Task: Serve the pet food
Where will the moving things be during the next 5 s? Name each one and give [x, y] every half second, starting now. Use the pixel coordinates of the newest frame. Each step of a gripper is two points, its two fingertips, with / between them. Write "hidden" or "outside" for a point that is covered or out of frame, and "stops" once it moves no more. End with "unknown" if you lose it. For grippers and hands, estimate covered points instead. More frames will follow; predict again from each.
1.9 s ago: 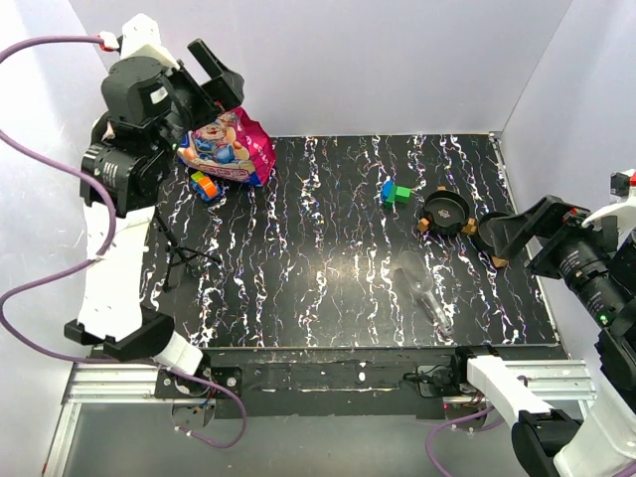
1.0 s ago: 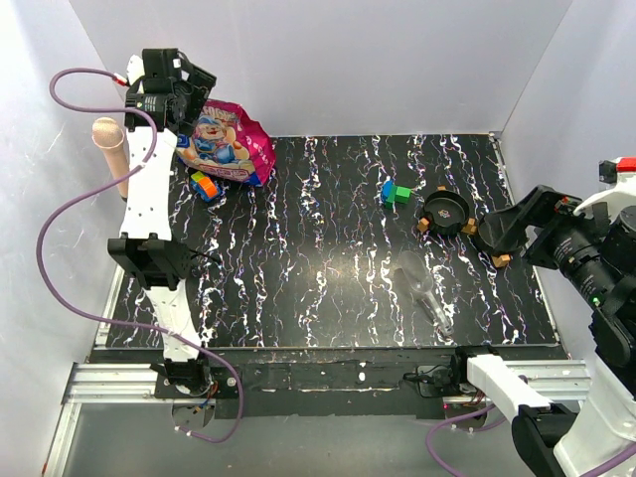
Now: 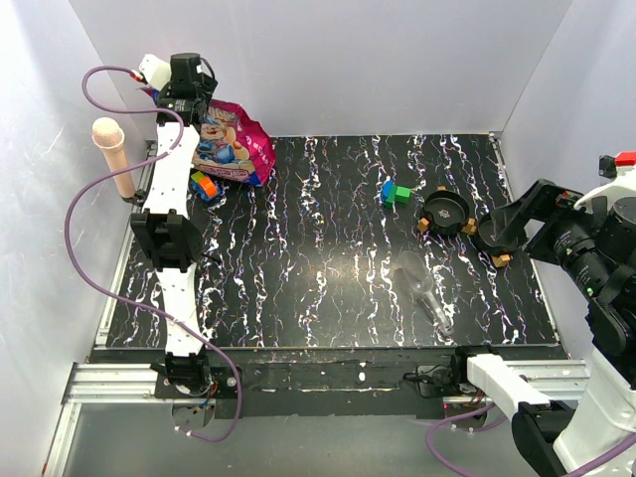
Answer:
pink pet food bag: [221, 142] [222, 142] [224, 143] [259, 174] [284, 215] [305, 242] [313, 248] stops
multicoloured toy car: [205, 186] [205, 186] [205, 186] [232, 218] [258, 257] [268, 273] stops
robot's left gripper: [192, 105]/[203, 85] [200, 105]/[202, 100] [209, 105]/[209, 104] [263, 154]/[264, 152] [285, 198]/[286, 197] [308, 207]/[310, 206] [312, 219]/[313, 218] [311, 219]/[313, 218] [311, 219]/[313, 218] [307, 220]/[313, 214] [274, 229]/[286, 217]
robot's right gripper: [495, 208]/[542, 221] [496, 208]/[543, 223] [488, 211]/[533, 224] [445, 228]/[483, 236] [390, 235]/[421, 235] [342, 233]/[370, 228] [318, 217]/[336, 210] [313, 228]/[326, 220] [314, 229]/[322, 224] [318, 230]/[319, 228] [316, 230]/[316, 230]

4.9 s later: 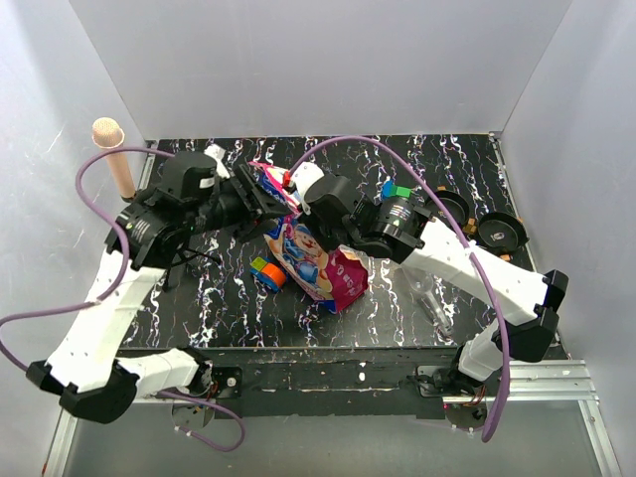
robot's left gripper: [277, 223]/[290, 209] [294, 244]/[305, 230] [297, 245]/[307, 227] [304, 245]/[312, 230] [300, 236]/[309, 224] [258, 202]/[267, 190] [256, 190]/[261, 184] [263, 193]/[265, 190] [291, 225]/[298, 217] [286, 218]/[287, 217] [284, 216]/[289, 213]
robot's right gripper: [316, 229]/[316, 229] [315, 231]/[315, 231] [315, 231]/[315, 231] [316, 230]/[316, 230] [314, 230]/[314, 230] [311, 232]/[311, 232] [308, 231]/[309, 230] [283, 214]/[300, 200] [301, 202]/[301, 202] [328, 185]/[328, 185] [338, 196]/[338, 196]

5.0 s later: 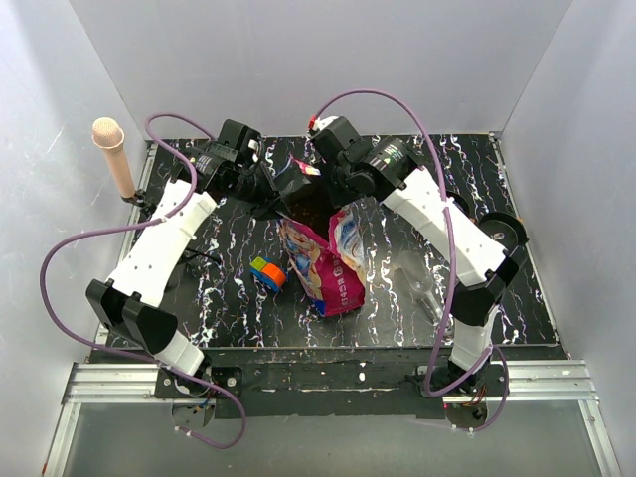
pink pet food bag: [320, 240] [313, 240] [283, 233] [291, 241] [295, 242] [299, 241] [294, 246] [291, 246] [289, 243] [283, 238] [274, 231]
multicoloured toy car: [268, 273] [263, 269] [240, 251] hidden [190, 204] [190, 204] [190, 204] [190, 204] hidden hidden hidden
robot's left gripper: [283, 216]/[289, 212] [279, 211]/[281, 211] [256, 163]/[258, 162] [289, 192]/[291, 192] [310, 197]/[312, 197] [315, 198]/[316, 198] [312, 206]/[329, 207] [295, 201]/[317, 203] [286, 180]/[294, 179] [285, 182]/[319, 179] [278, 207]/[298, 207]
robot's right gripper: [338, 196]/[338, 196] [335, 201]/[335, 201] [290, 203]/[290, 203] [341, 229]/[341, 229] [344, 226]/[360, 225] [357, 217]/[357, 217] [341, 214]/[341, 214] [337, 214]/[337, 214] stops

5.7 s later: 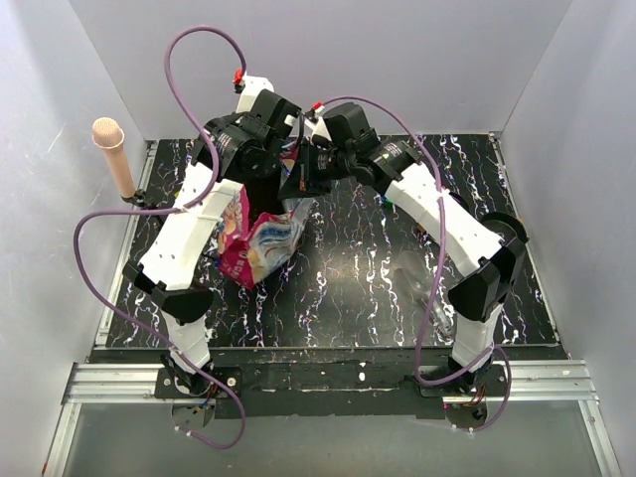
pink pet food bag: [261, 221] [276, 236] [291, 252] [298, 260] [304, 267] [304, 264] [300, 257] [294, 256] [288, 255] [293, 258] [303, 266]
robot's left gripper: [237, 155]/[239, 155] [309, 233]/[311, 233] [329, 216]/[331, 217] [346, 259]/[347, 259] [344, 232]/[346, 232] [357, 238]/[359, 238] [348, 228]/[354, 229] [330, 218]/[357, 225] [314, 216]/[332, 220] [346, 245]/[347, 245] [343, 251]/[345, 251]
robot's right gripper: [279, 196]/[279, 196] [355, 262]/[355, 262] [351, 245]/[354, 246] [379, 282]/[384, 283] [360, 260]/[372, 264] [369, 278]/[380, 281] [362, 261]/[362, 261] [347, 245]/[347, 245] [340, 239]/[340, 239] [377, 274]/[377, 274] [373, 268]/[373, 268]

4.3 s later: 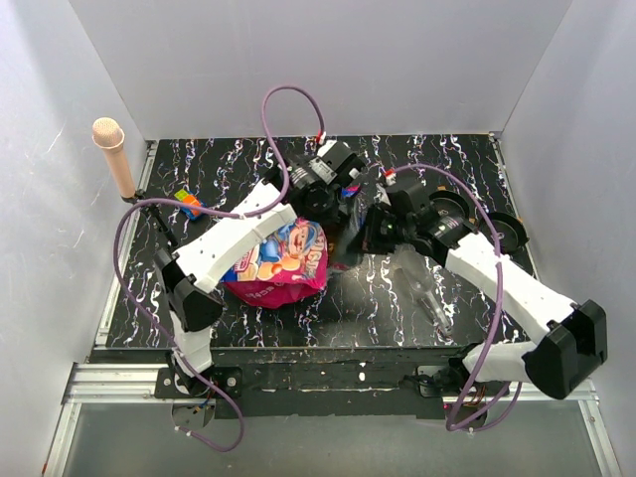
pink pet food bag: [290, 255] [299, 263] [301, 264] [300, 262] [297, 264] [294, 267] [294, 268] [291, 270] [289, 271] stops
clear plastic scoop: [424, 288] [424, 288] [424, 288] [424, 288] [424, 288] [420, 293] [411, 294] [403, 264] [397, 249] [391, 245] [383, 243]
robot's left gripper: [320, 218]/[321, 218] [355, 265]/[357, 265] [326, 237]/[327, 237] [327, 240]/[329, 240] [330, 248]/[331, 248] [328, 253]/[329, 253] [328, 254]/[330, 254] [323, 261]/[325, 261] [321, 262]/[323, 261] [320, 263]/[322, 263] [319, 267]/[320, 266]
robot's right gripper: [350, 247]/[350, 247] [378, 280]/[378, 280] [365, 249]/[388, 256] [420, 255]/[442, 276] [419, 272]/[442, 289] [409, 275]/[424, 294] [393, 291]/[404, 299] [393, 250]/[393, 250] [410, 234]/[410, 234] [395, 242]/[404, 245] [385, 233]/[405, 242]

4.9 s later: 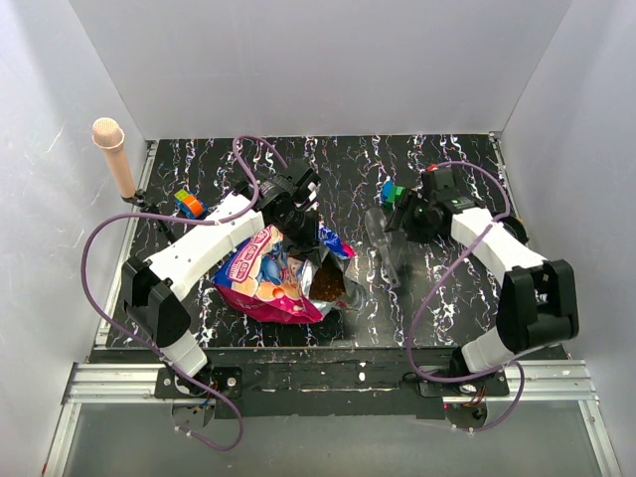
pink pet food bag: [285, 273] [284, 275] [284, 276] [284, 278] [283, 275] [290, 269] [292, 266] [294, 265] [296, 265] [294, 267] [286, 268]
clear plastic scoop: [382, 243] [391, 243] [382, 244] [380, 250] [387, 257] [394, 290] [367, 281] [358, 275] [350, 270] hidden hidden
robot's left gripper: [319, 266]/[321, 266] [317, 269]/[319, 269] [317, 271]/[318, 271] [314, 274]/[316, 273] [323, 268]/[324, 268] [336, 254]/[338, 254] [339, 250]/[341, 250] [341, 248]/[343, 247] [343, 247]/[344, 247] [350, 258]/[351, 258] [343, 256]/[345, 256]
robot's right gripper: [387, 229]/[407, 237] [381, 243]/[394, 251] [369, 252]/[378, 258] [355, 251]/[361, 252] [378, 269]/[385, 271] [397, 314]/[403, 314] [360, 292]/[367, 293] [358, 285]/[365, 285] [366, 297]/[373, 298] [341, 290]/[348, 293] [325, 280]/[330, 282]

